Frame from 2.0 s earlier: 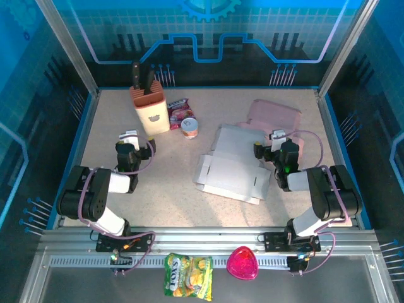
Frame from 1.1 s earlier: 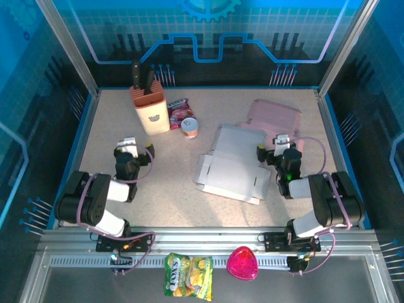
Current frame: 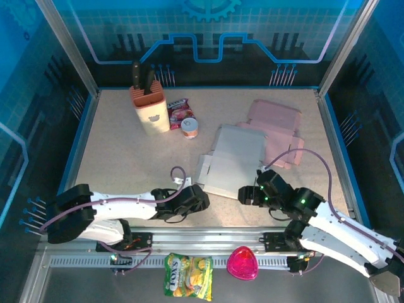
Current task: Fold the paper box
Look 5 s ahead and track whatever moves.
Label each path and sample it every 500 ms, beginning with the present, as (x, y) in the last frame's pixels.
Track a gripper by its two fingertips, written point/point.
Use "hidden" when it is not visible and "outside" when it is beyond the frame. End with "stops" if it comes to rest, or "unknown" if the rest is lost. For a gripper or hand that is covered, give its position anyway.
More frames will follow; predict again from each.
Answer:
robot's left gripper: (193, 203)/(205, 200) (194, 190)/(202, 183) (201, 187)/(206, 181) (195, 188)/(200, 181) (196, 185)/(201, 178) (196, 185)/(201, 177) (199, 181)/(203, 175) (194, 183)/(197, 176) (196, 181)/(198, 174) (197, 179)/(199, 174) (196, 174)/(196, 174)
robot's right gripper: (242, 193)/(259, 194) (247, 181)/(258, 185) (246, 180)/(257, 184) (246, 182)/(256, 186) (255, 175)/(266, 181) stops

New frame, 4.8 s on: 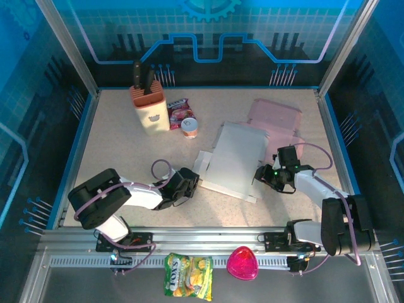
white paper box: (234, 162) (233, 160) (233, 158) (232, 156) (232, 154) (230, 147) (227, 128) (231, 136) (230, 137) (224, 135) (218, 138)
robot's left gripper: (197, 177)/(197, 177) (195, 171)/(195, 171) (195, 169)/(195, 169) (195, 168)/(195, 168) (195, 168)/(195, 167) (195, 168)/(195, 168) (180, 156)/(193, 145) (178, 147)/(199, 155) (185, 136)/(198, 143) (190, 143)/(190, 143) (183, 155)/(183, 155)
robot's right gripper: (257, 177)/(264, 181) (247, 175)/(259, 182) (230, 191)/(241, 203) (222, 181)/(229, 196) (226, 177)/(229, 185) (232, 173)/(232, 173) (229, 131)/(229, 131) (234, 117)/(234, 117) (234, 125)/(234, 125) (228, 121)/(235, 134) (213, 124)/(222, 137)

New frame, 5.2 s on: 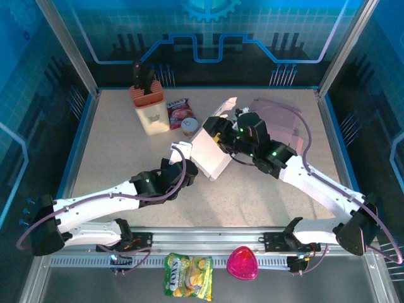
white paper box: (218, 140) (219, 144) (218, 143) (222, 150) (226, 156) (225, 170) (224, 175) (223, 175) (223, 175) stops
robot's left gripper: (183, 155)/(183, 155) (183, 156)/(183, 156) (183, 155)/(183, 155) (183, 155)/(183, 155) (163, 154)/(183, 158) (161, 166)/(175, 167) (161, 174)/(171, 174) (169, 175)/(176, 176) (169, 166)/(182, 168) (180, 173)/(195, 179) (174, 170)/(187, 175)
robot's right gripper: (205, 124)/(212, 135) (202, 127)/(205, 131) (200, 128)/(204, 132) (202, 130)/(202, 131) (213, 144)/(213, 144) (213, 156)/(213, 156) (209, 155)/(210, 156) (210, 156)/(210, 156) (209, 155)/(210, 156) (213, 155)/(213, 155) (213, 156)/(213, 156)

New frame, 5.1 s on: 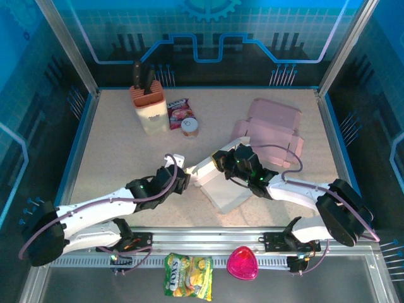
robot's left gripper: (173, 170)/(185, 174) (175, 167)/(189, 172) (181, 167)/(195, 172) (168, 169)/(183, 172) (168, 176)/(177, 178) (179, 178)/(186, 181) (184, 177)/(190, 180) (186, 175)/(192, 179) (188, 172)/(197, 178) (190, 173)/(196, 178) (191, 172)/(194, 174)

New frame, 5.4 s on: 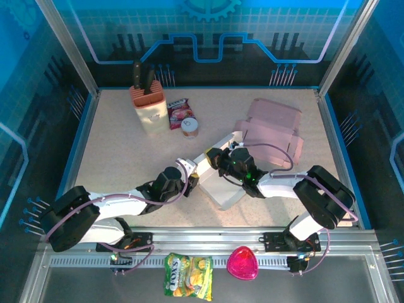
robot's left gripper: (192, 172)/(197, 176) (195, 175)/(199, 179) (193, 174)/(199, 178) (192, 172)/(198, 176) (184, 172)/(195, 178) (175, 172)/(182, 174) (182, 175)/(188, 178) (187, 176)/(192, 180) (186, 176)/(190, 179) (187, 174)/(192, 177) (186, 172)/(191, 175)

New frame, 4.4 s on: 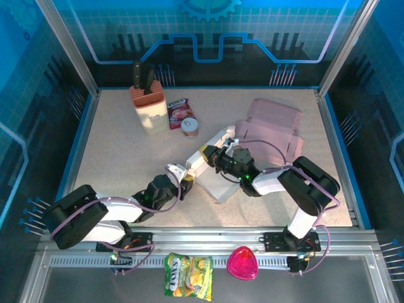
white paper box: (220, 165) (219, 166) (217, 166) (218, 166) (219, 167) (221, 168) (223, 169) (225, 169) (225, 172) stops
robot's left gripper: (187, 174)/(192, 177) (186, 173)/(191, 176) (185, 171)/(189, 173) (186, 171)/(191, 174) (188, 173)/(193, 176) (188, 170)/(192, 171) (189, 166)/(194, 167) (193, 167)/(193, 167) (194, 168)/(196, 169) (193, 168)/(197, 170) (193, 166)/(196, 167)

